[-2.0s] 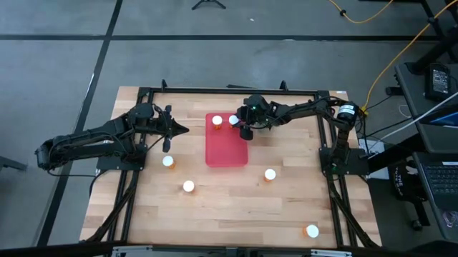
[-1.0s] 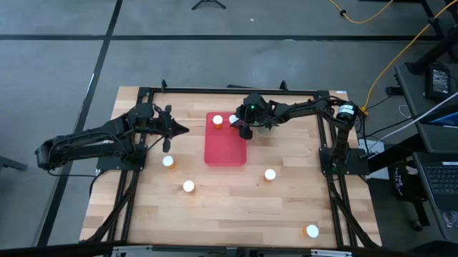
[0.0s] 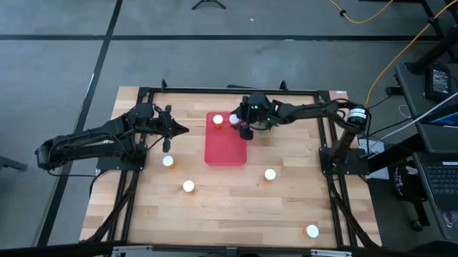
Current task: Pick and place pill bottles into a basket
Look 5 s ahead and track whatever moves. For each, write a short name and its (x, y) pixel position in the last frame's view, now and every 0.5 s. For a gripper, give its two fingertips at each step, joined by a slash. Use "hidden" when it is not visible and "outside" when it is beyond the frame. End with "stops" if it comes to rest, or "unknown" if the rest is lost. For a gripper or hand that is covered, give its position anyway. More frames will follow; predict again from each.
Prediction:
robot's left gripper: (189, 130)/(189, 131) (189, 130)/(189, 131) (189, 126)/(189, 131) (189, 123)/(189, 134) (190, 124)/(190, 135) (190, 123)/(192, 134) (193, 147)/(193, 160) (178, 156)/(182, 167) (162, 169)/(168, 179) (162, 176)/(170, 185) (161, 178)/(169, 186)
robot's right gripper: (230, 127)/(231, 114) (240, 123)/(241, 115) (257, 128)/(257, 127) (258, 130)/(259, 129) (258, 130)/(259, 129) (258, 130)/(259, 129) (258, 130)/(259, 129) (258, 133)/(258, 131) (257, 138)/(257, 137) (257, 142)/(257, 141) (257, 142)/(257, 140)

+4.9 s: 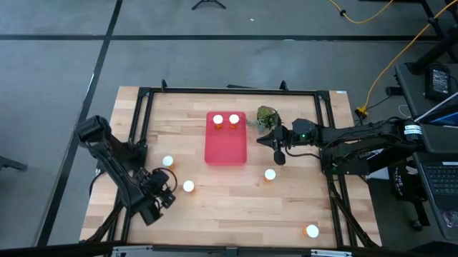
orange pill bottle with white cap: (169, 163) (169, 163) (169, 163) (169, 163) (169, 162) (169, 161) (169, 162) (171, 163) (173, 162) (181, 151) (194, 145)
robot's left gripper: (161, 178)/(169, 186) (158, 173)/(167, 180) (162, 165)/(171, 172) (162, 162)/(171, 169) (165, 157)/(174, 164) (165, 155)/(175, 161) (166, 156)/(174, 161) (169, 159)/(176, 164) (174, 157)/(179, 164) (180, 142)/(185, 151) (197, 136)/(199, 147)

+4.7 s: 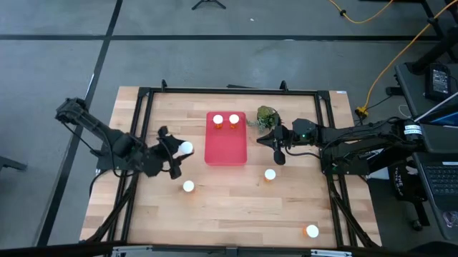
orange pill bottle with white cap: (186, 148) (199, 142) (205, 136) (211, 130) (214, 130) (215, 132) stops
robot's left gripper: (189, 143)/(192, 153) (203, 136)/(204, 147) (208, 129)/(207, 139) (217, 130)/(215, 139) (216, 128)/(214, 136) (216, 126)/(215, 134) (220, 130)/(220, 138) stops

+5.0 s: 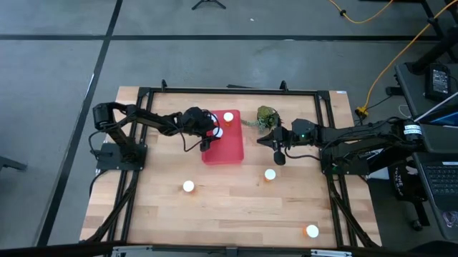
robot's left gripper: (220, 130)/(220, 139) (216, 128)/(217, 137) (215, 128)/(217, 137) (213, 127)/(214, 136) (210, 124)/(212, 134) (198, 140)/(197, 148) (192, 158)/(192, 158) (194, 158)/(194, 158) (196, 153)/(196, 153) stops
robot's right gripper: (257, 142)/(257, 141) (257, 142)/(257, 141) (257, 142)/(257, 141) (257, 142)/(257, 141) (257, 142)/(257, 141) (258, 143)/(258, 142) (258, 144)/(258, 143) (272, 152)/(272, 151) (284, 166)/(284, 166) (290, 181)/(290, 180) (289, 184)/(289, 183)

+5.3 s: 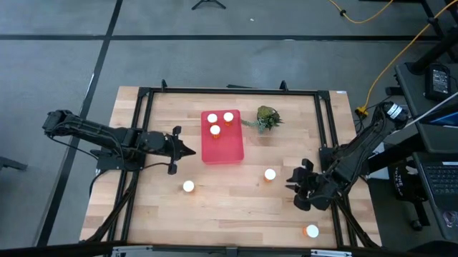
orange pill bottle with white cap: (269, 176) (269, 176) (269, 176) (269, 176) (269, 176) (269, 176) (269, 176) (270, 175) (270, 174) (269, 172) (264, 166)
robot's right gripper: (286, 187)/(287, 182) (284, 189)/(287, 176) (278, 184)/(283, 172) (273, 184)/(279, 173) (269, 183)/(275, 172) (266, 179)/(272, 169) (265, 179)/(271, 169) (266, 179)/(271, 170) (266, 179)/(271, 170) (265, 177)/(270, 168) (261, 169)/(265, 159)

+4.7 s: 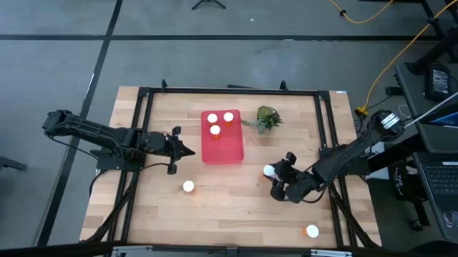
orange pill bottle with white cap: (268, 171) (261, 162) (255, 152) (248, 143) (236, 139) (231, 134) stops
robot's right gripper: (264, 176)/(268, 166) (258, 166)/(261, 155) (251, 157)/(253, 146) (245, 148)/(246, 137) (233, 144)/(234, 133) (230, 136)/(230, 126) stops

